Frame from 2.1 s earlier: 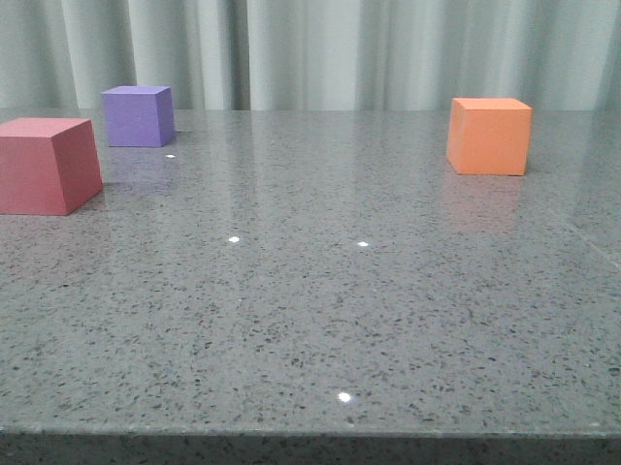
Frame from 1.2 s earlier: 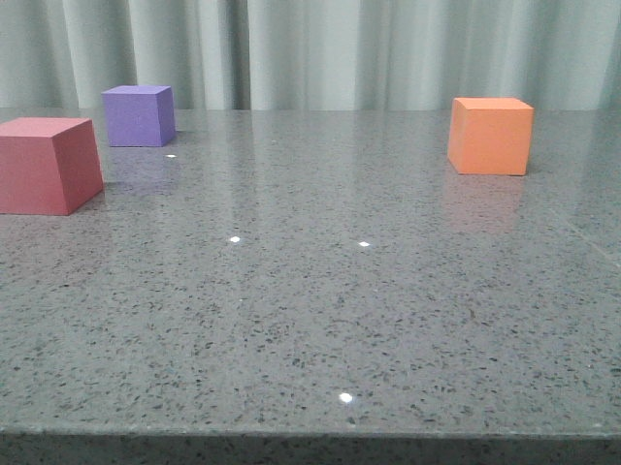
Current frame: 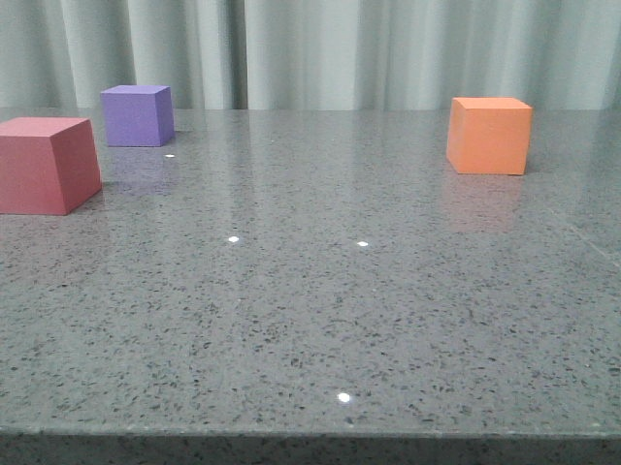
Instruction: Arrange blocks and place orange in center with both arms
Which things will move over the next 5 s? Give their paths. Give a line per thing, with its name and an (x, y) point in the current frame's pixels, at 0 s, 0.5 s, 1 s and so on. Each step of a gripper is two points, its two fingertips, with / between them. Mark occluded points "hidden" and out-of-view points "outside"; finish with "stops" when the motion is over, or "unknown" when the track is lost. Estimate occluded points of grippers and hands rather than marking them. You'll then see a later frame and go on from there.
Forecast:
orange block: (490, 136) (490, 136) (490, 136) (477, 116) (396, 78) (296, 99) (257, 131) stops
right gripper: outside outside (459, 88)/(541, 94) (440, 115)/(518, 115) (360, 78)/(433, 80) (260, 100)/(328, 108) (218, 130)/(292, 138) (231, 82)/(315, 89) (258, 11)/(344, 15) outside outside

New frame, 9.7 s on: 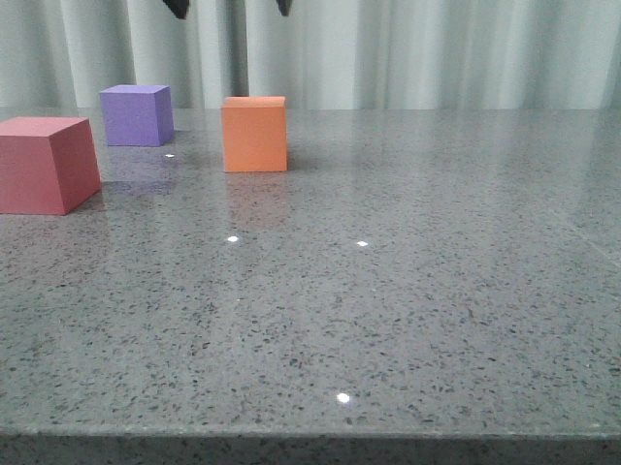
orange block: (255, 134) (255, 134) (255, 134) (246, 86) (157, 16) (88, 49) (88, 93) (99, 127) (101, 131) stops
left gripper: (181, 18)/(285, 15) (196, 76)/(293, 79) (210, 134)/(300, 143) (210, 90)/(282, 104) (118, 16)/(189, 28) (42, 46)/(123, 64) (41, 89)/(121, 108) (53, 121)/(131, 141) (49, 108)/(130, 127) (18, 21)/(117, 23) outside

